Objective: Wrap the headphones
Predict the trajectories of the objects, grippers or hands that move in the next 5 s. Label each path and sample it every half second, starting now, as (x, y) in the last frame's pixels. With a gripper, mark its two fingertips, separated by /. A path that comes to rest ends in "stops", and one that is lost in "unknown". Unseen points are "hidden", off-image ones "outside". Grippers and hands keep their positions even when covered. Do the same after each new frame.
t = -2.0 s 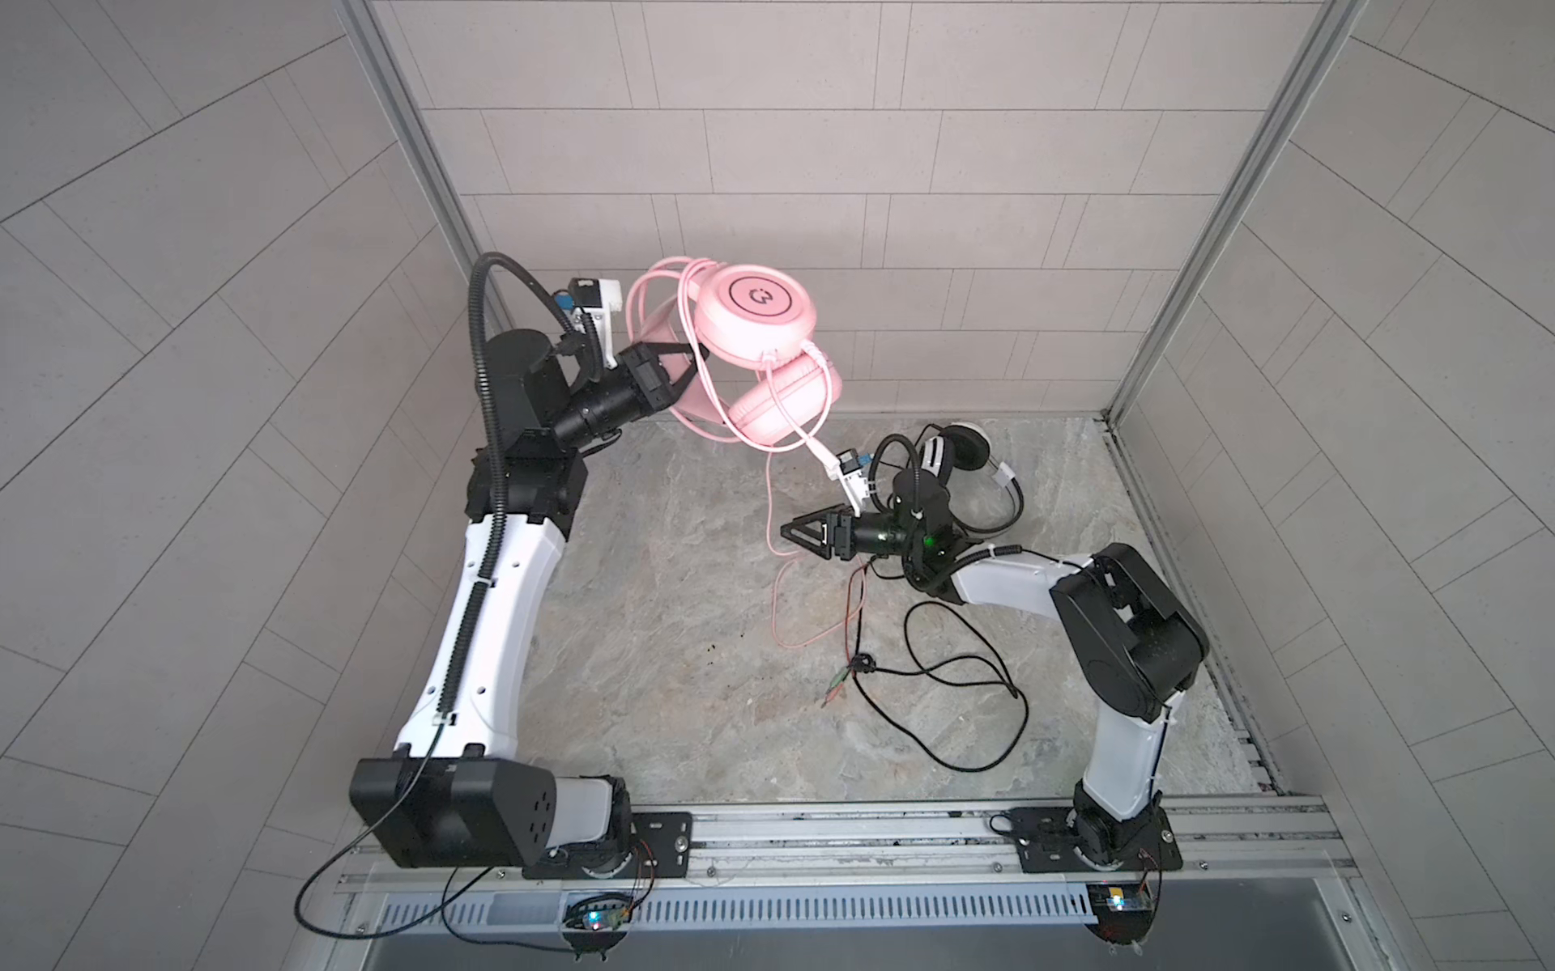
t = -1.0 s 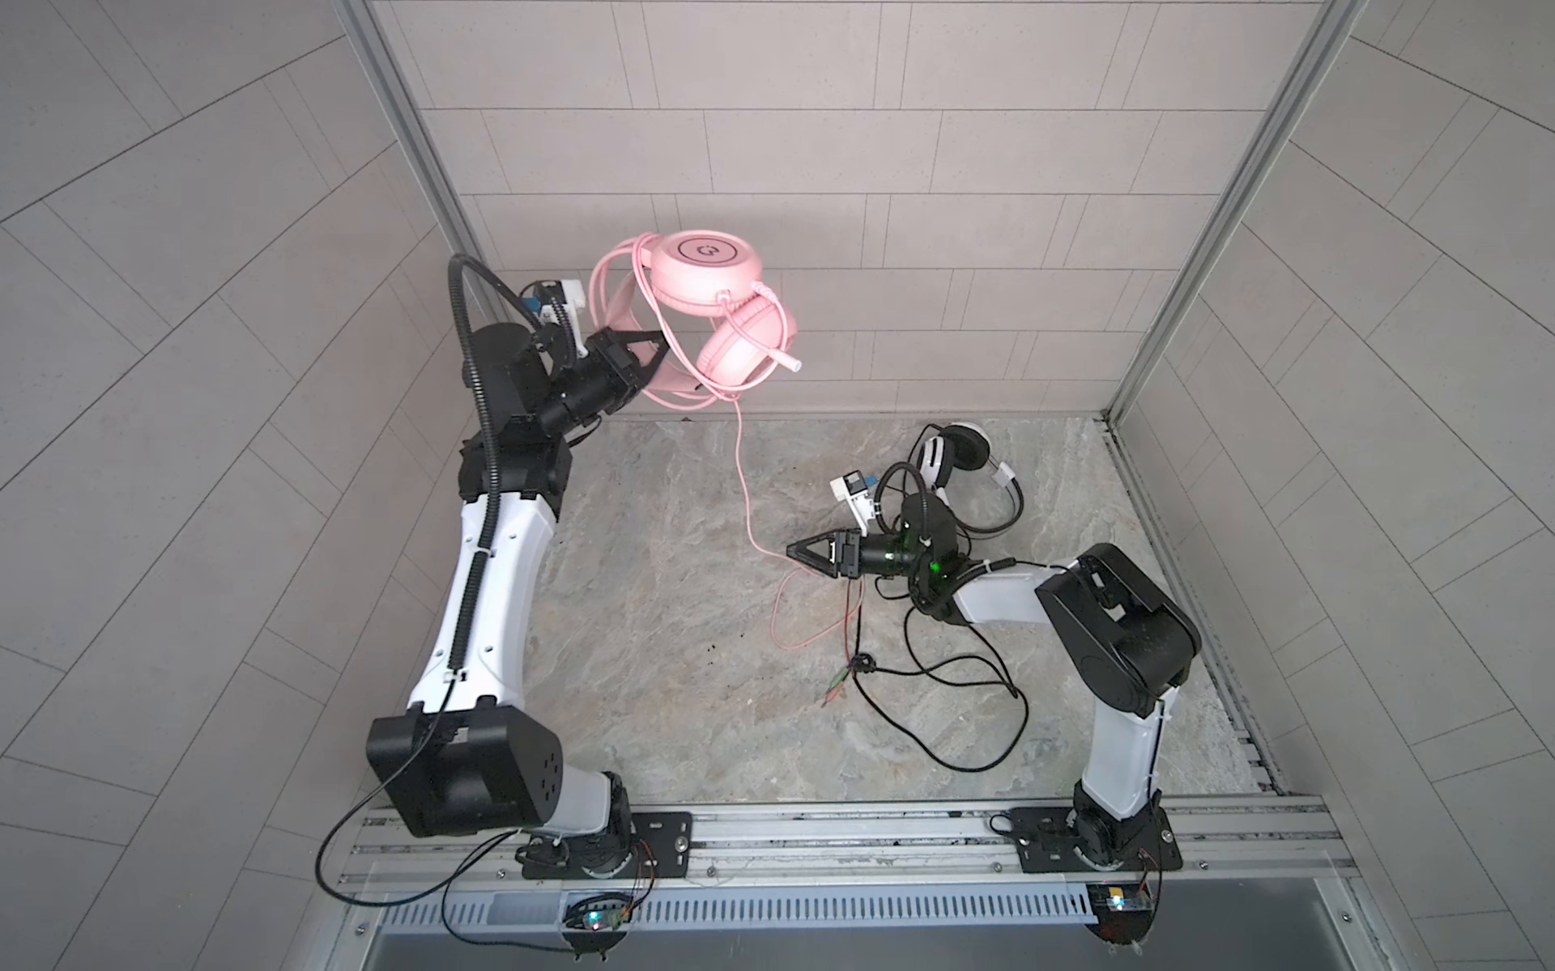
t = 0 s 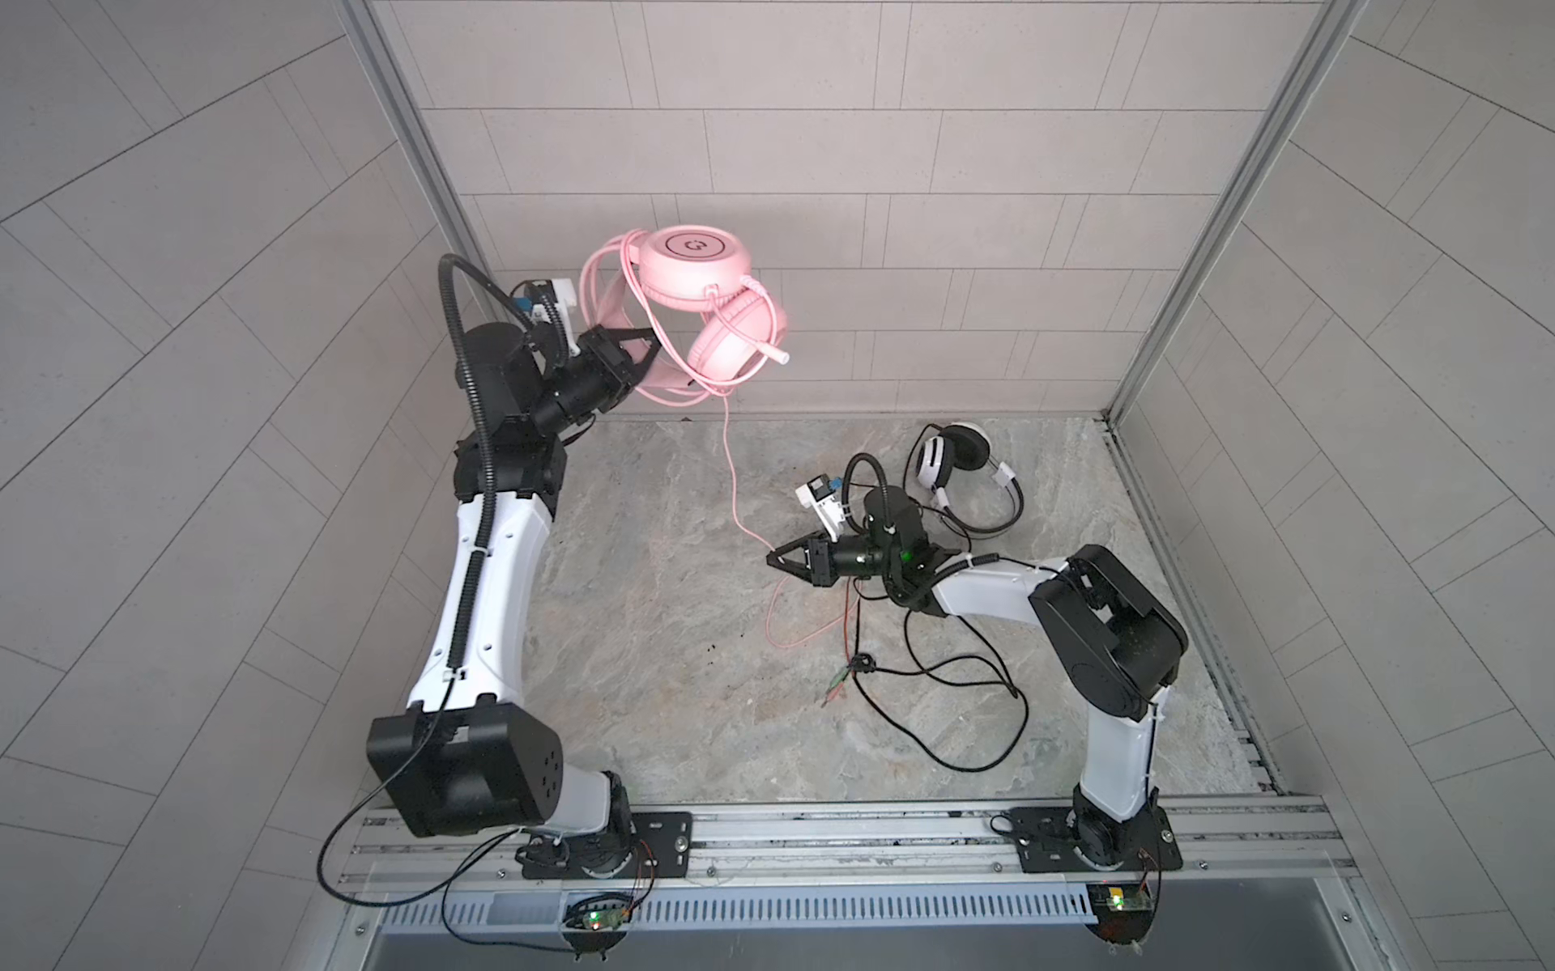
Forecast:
pink headphones: (688, 311) (651, 311) (644, 337) (649, 354) (707, 427) (757, 470) (790, 518) (797, 542) (809, 517) (819, 488) (789, 443)
left gripper: (656, 330)/(658, 340) (607, 345)/(610, 354) (593, 379)/(595, 388) (590, 393)/(593, 403) (641, 432)/(641, 442) (695, 456)/(693, 468) (731, 481)/(728, 493) (742, 492)/(738, 503) (756, 481)/(753, 490) (763, 442)/(763, 452) (734, 413)/(734, 423)
right gripper: (765, 556)/(768, 563) (792, 592)/(794, 600) (807, 617)/(809, 624) (826, 595)/(829, 602) (826, 505)/(829, 512) (829, 459)/(832, 467) (853, 418)/(855, 425) (880, 415)/(881, 422) (855, 449)/(858, 456) (870, 483)/(872, 490) (843, 522)/(846, 529)

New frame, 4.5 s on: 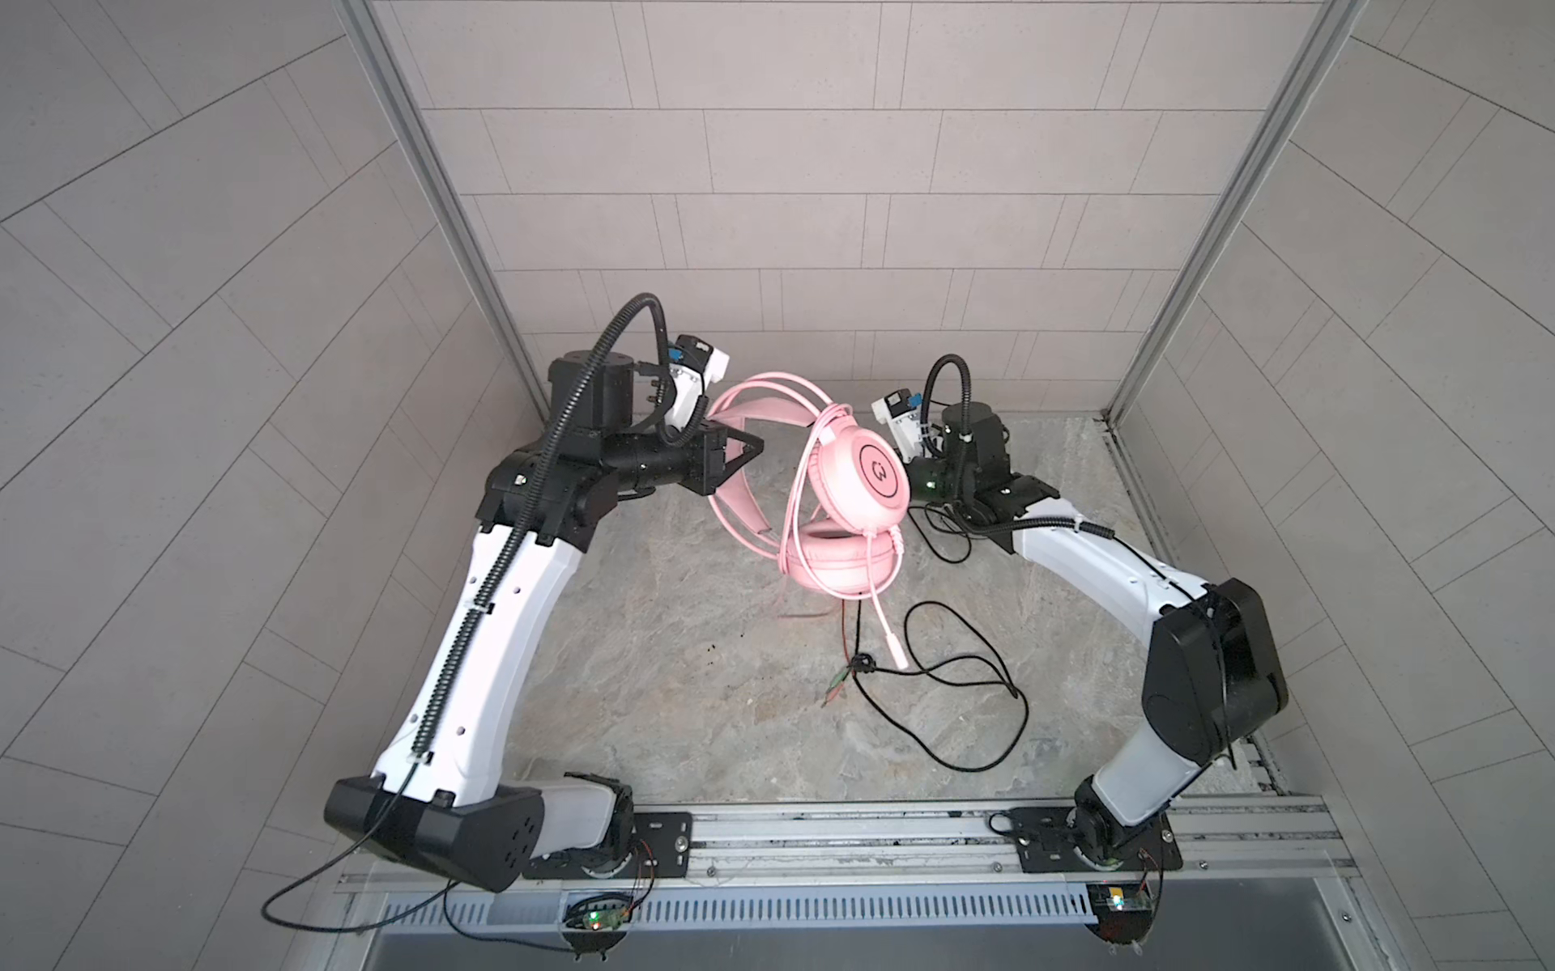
pink headphones: (819, 488) (789, 443) (759, 397) (749, 386) (743, 381) (729, 369) (707, 363) (688, 364) (671, 361) (660, 364) (690, 410)
left gripper: (763, 442)/(763, 452) (734, 413)/(734, 423) (705, 384)/(705, 394) (698, 377)/(698, 387) (695, 374)/(695, 384) (673, 367)/(675, 376) (643, 381)/(645, 391) (622, 393)/(624, 403) (609, 392)/(611, 402) (600, 394)/(602, 404) (630, 421)/(632, 432)
right gripper: (870, 483)/(872, 490) (843, 522)/(846, 529) (817, 560)/(819, 568) (788, 574)/(790, 579) (765, 575)/(768, 580) (782, 587)/(785, 595) (785, 629)/(788, 636) (799, 643)/(802, 651) (825, 637)/(827, 644) (842, 612)/(845, 619) (836, 513)/(839, 520)

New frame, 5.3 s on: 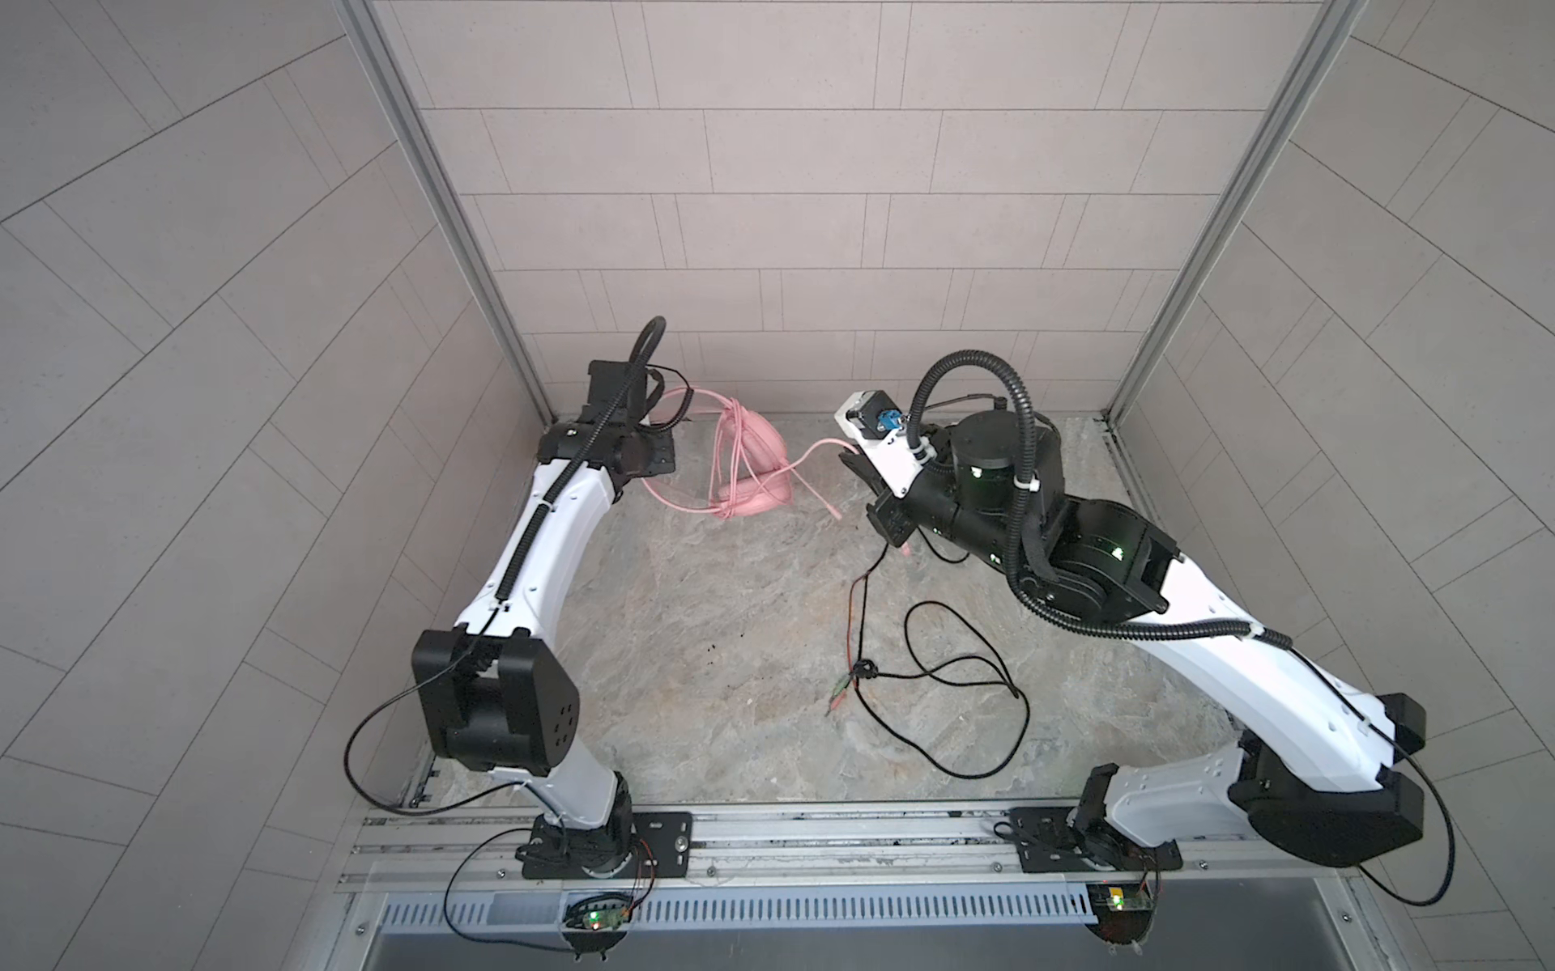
pink headphones: (726, 456) (761, 510) (789, 530) (798, 505) (803, 461) (799, 437) (799, 433) (797, 434) (796, 435) (784, 424) (759, 413)
left gripper: (668, 449)/(668, 461) (700, 485)/(697, 498) (733, 490)/(731, 502) (742, 473)/(740, 483) (746, 436)/(746, 446) (746, 408)/(746, 418) (746, 402)/(746, 411) (744, 402)/(744, 412) (743, 406)/(743, 416) (724, 421)/(725, 432) (695, 447)/(697, 459)
right gripper: (841, 452)/(843, 459) (860, 408)/(863, 415) (864, 414)/(867, 421) (855, 470)/(858, 478) (861, 493)/(863, 500) (841, 519)/(843, 527) (816, 526)/(819, 533) (813, 527)/(816, 534) (825, 524)/(828, 532) (813, 532)/(815, 539) (781, 558)/(784, 566)

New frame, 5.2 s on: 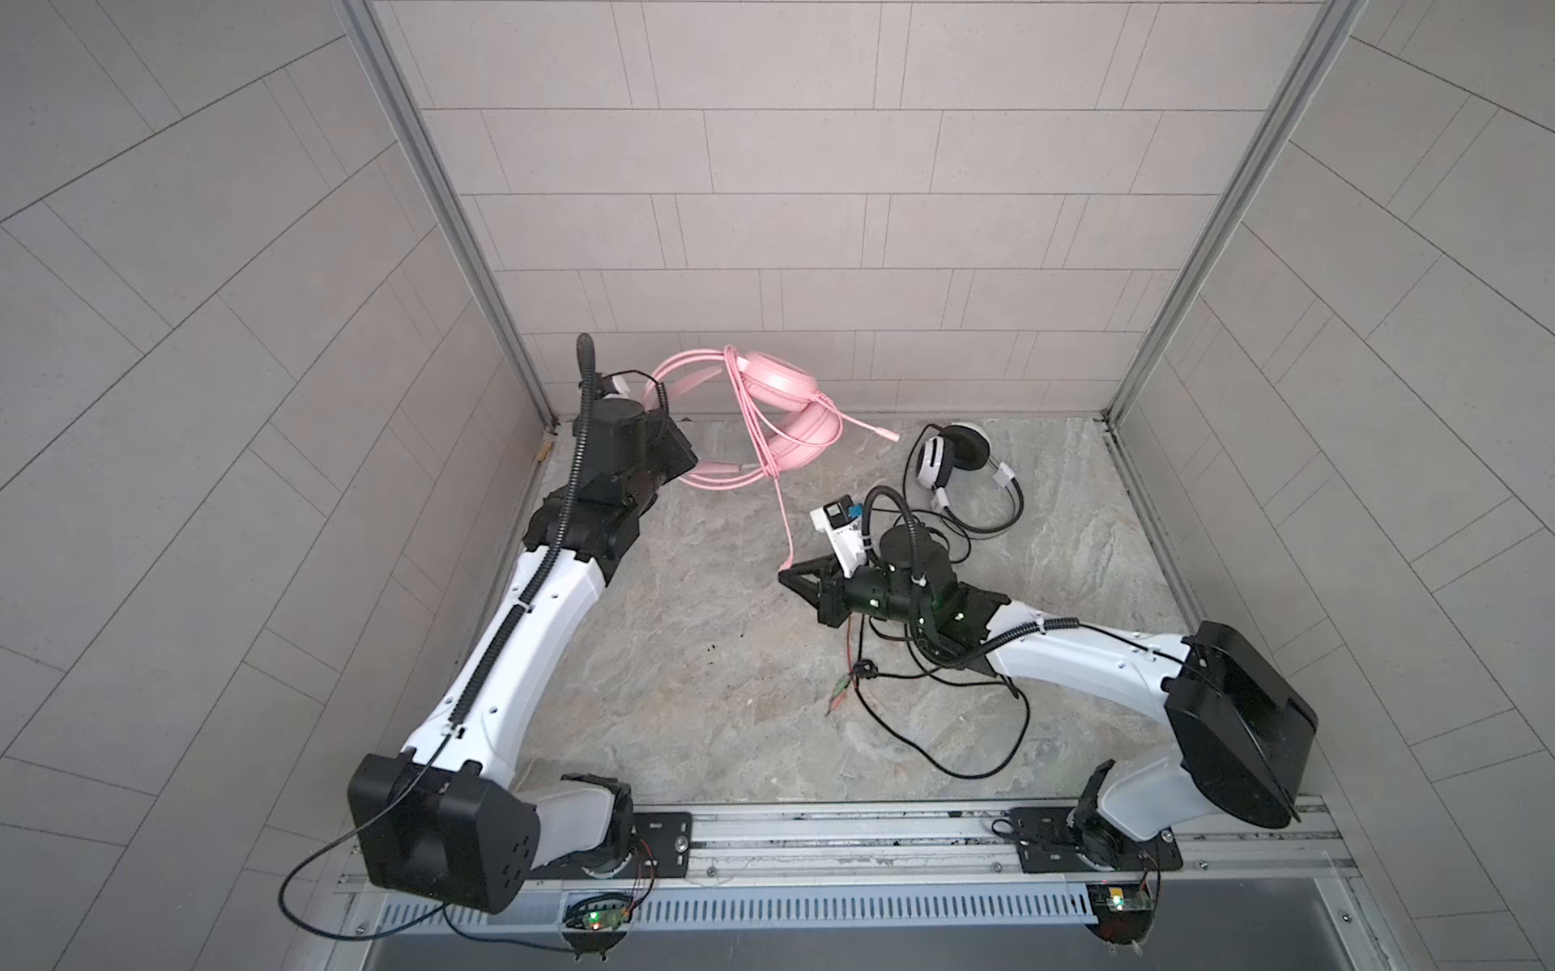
pink headphones: (751, 418) (739, 437) (752, 466) (768, 495) (792, 519) (786, 511) (779, 502) (761, 493) (722, 479) (680, 465) (671, 462)
left gripper: (692, 452)/(695, 464) (683, 471)/(685, 481) (708, 490)/(706, 501) (731, 507)/(726, 519) (746, 517)/(739, 532) (736, 507)/(731, 520) (727, 498)/(724, 508) (705, 502)/(703, 512) (676, 502)/(673, 515) (655, 493)/(648, 512) (653, 488)/(641, 511)
right gripper: (777, 573)/(780, 580) (777, 573)/(780, 580) (792, 558)/(796, 566) (802, 544)/(807, 551) (809, 551)/(814, 558) (810, 537)/(816, 547) (811, 523)/(818, 535) (844, 506)/(860, 534) (878, 526)/(903, 570) (890, 573)/(915, 622) (892, 574)/(912, 623)

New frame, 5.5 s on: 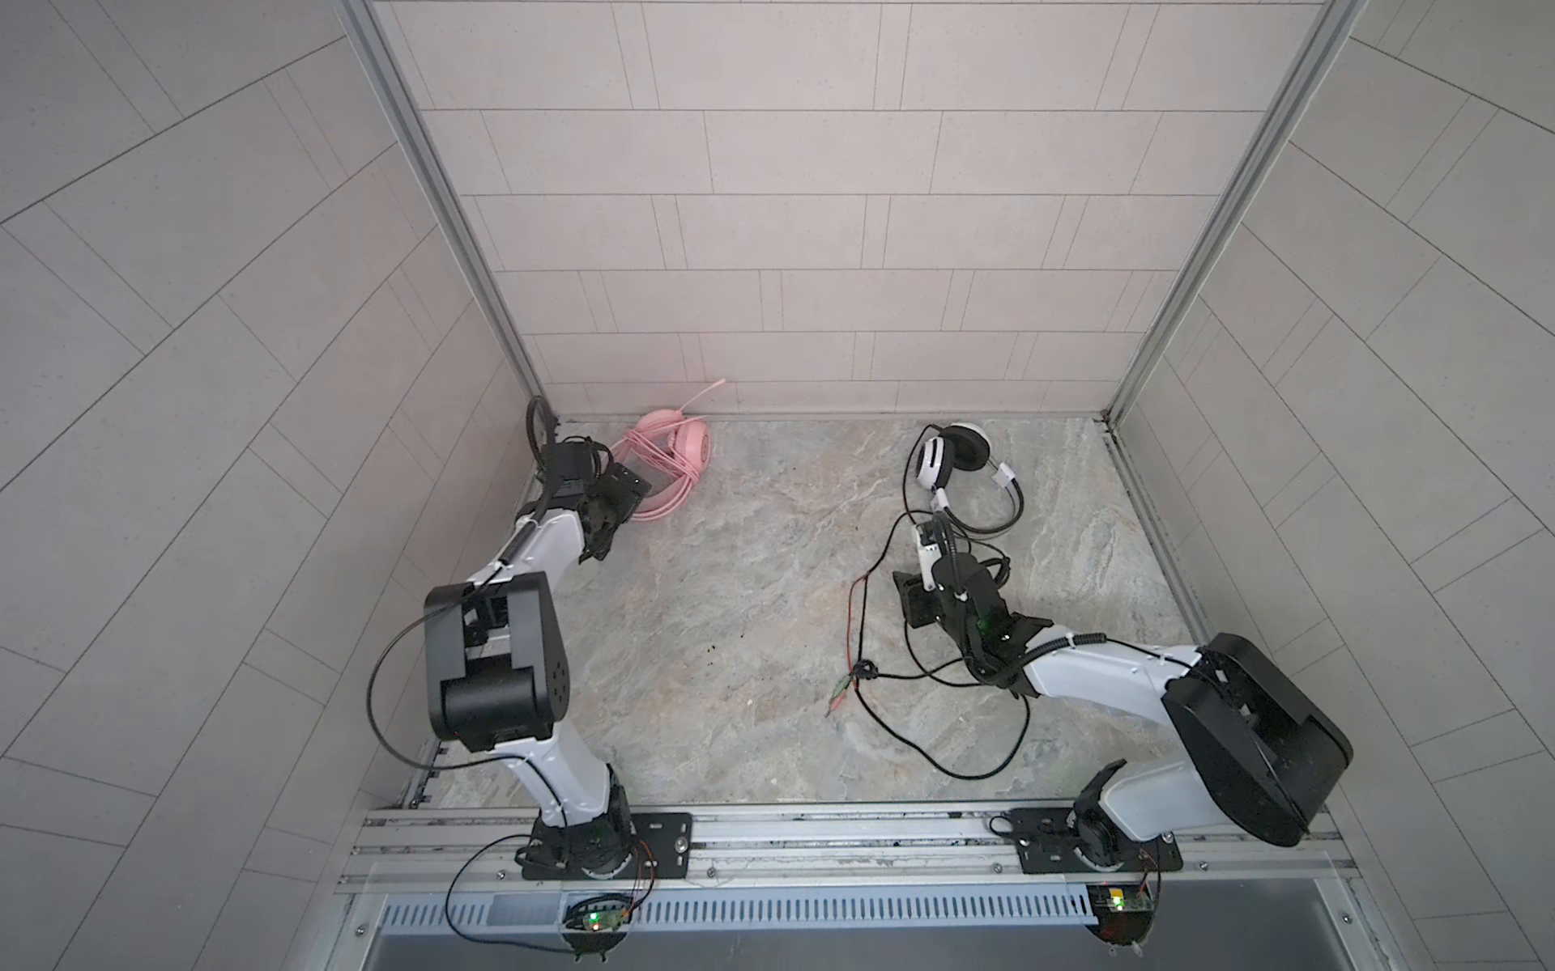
black and white headphones: (967, 476) (967, 476) (967, 476) (967, 476) (952, 485) (880, 478) (820, 557) (805, 607) (791, 625) (776, 628) (767, 610)
left gripper: (651, 483)/(634, 510) (643, 477)/(655, 514) (646, 488)/(665, 529) (648, 488)/(668, 530) (649, 492)/(668, 533) (660, 491)/(678, 534) (733, 502)/(717, 544) (778, 524)/(747, 563) (784, 543)/(749, 577) (776, 547)/(740, 581) (750, 541)/(728, 571)
right gripper: (894, 575)/(909, 624) (961, 530)/(960, 569) (989, 509)/(991, 533) (989, 509)/(992, 525) (989, 512)/(991, 522) (940, 477)/(943, 489) (848, 519)/(853, 527) (831, 550)/(835, 558) (821, 555)/(826, 562) (811, 554)/(815, 562) (807, 543)/(812, 552)

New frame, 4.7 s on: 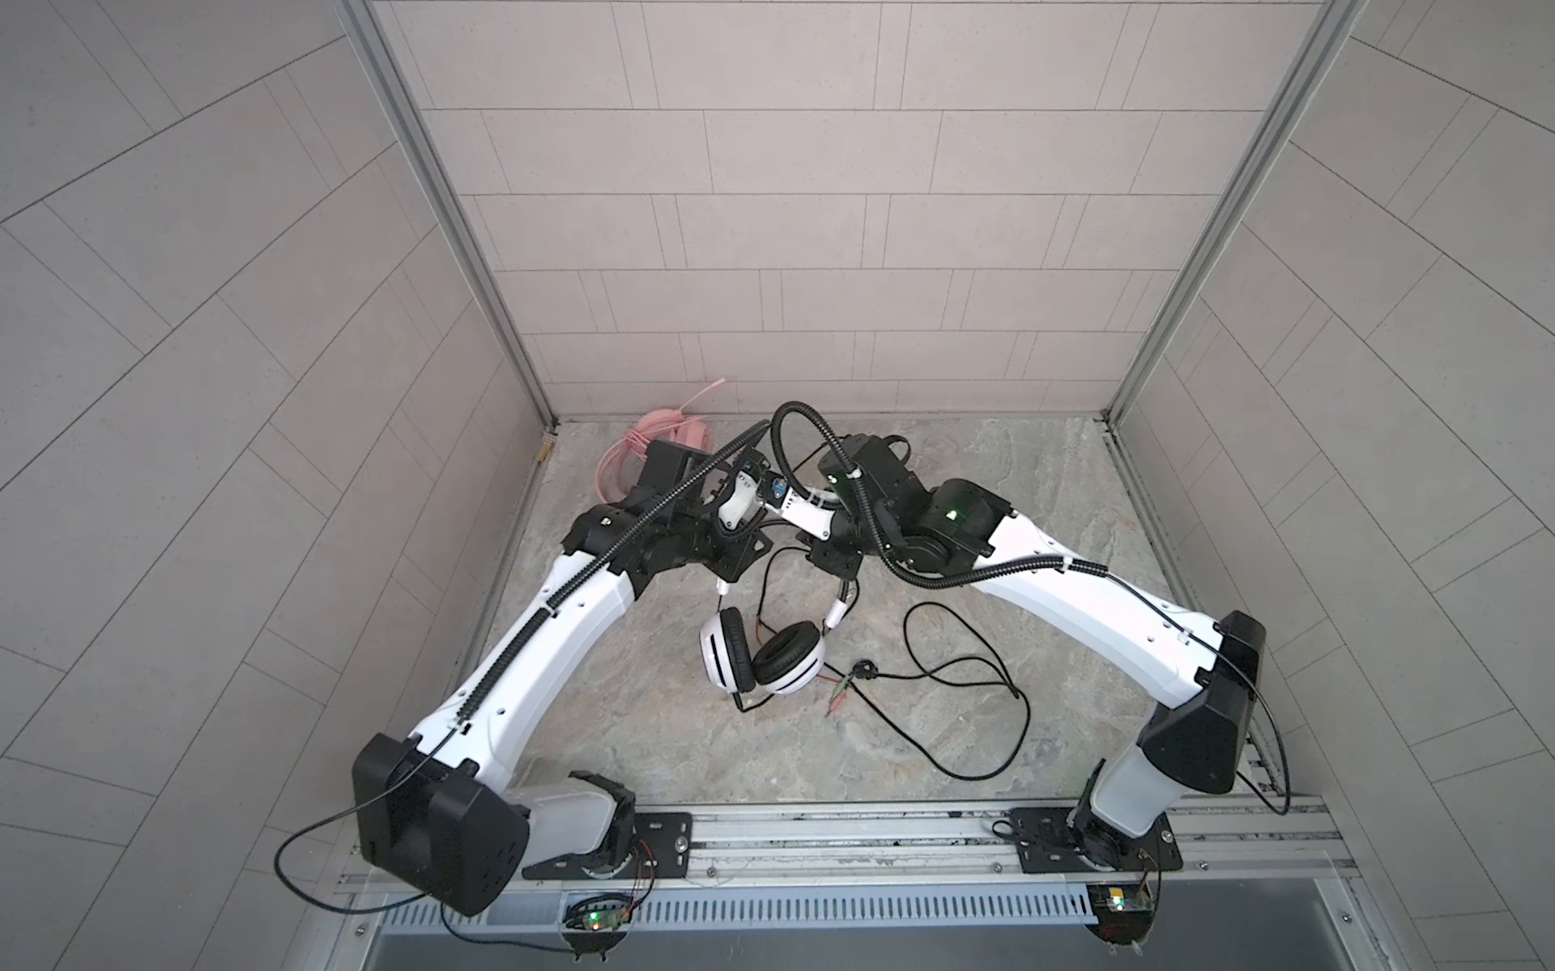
black and white headphones: (770, 626) (765, 600) (778, 589) (790, 581) (824, 568) (827, 579) (830, 594) (787, 561) (746, 427) (714, 328) (669, 241)
left gripper: (770, 544)/(734, 580) (736, 539)/(724, 566) (734, 537)/(726, 570) (746, 536)/(733, 576) (758, 527)/(746, 570) (776, 528)/(764, 564) (770, 549)/(760, 575) (719, 539)/(714, 556) (658, 420)/(658, 432) (629, 323)/(629, 335) (607, 252)/(609, 264)
right gripper: (807, 553)/(812, 561) (807, 536)/(812, 546) (811, 520)/(813, 530) (817, 520)/(819, 530) (836, 518)/(838, 528) (823, 531)/(828, 540) (815, 534)/(828, 555) (880, 483)/(904, 527) (897, 544)/(916, 573) (848, 587)/(863, 614) (841, 581)/(853, 605)

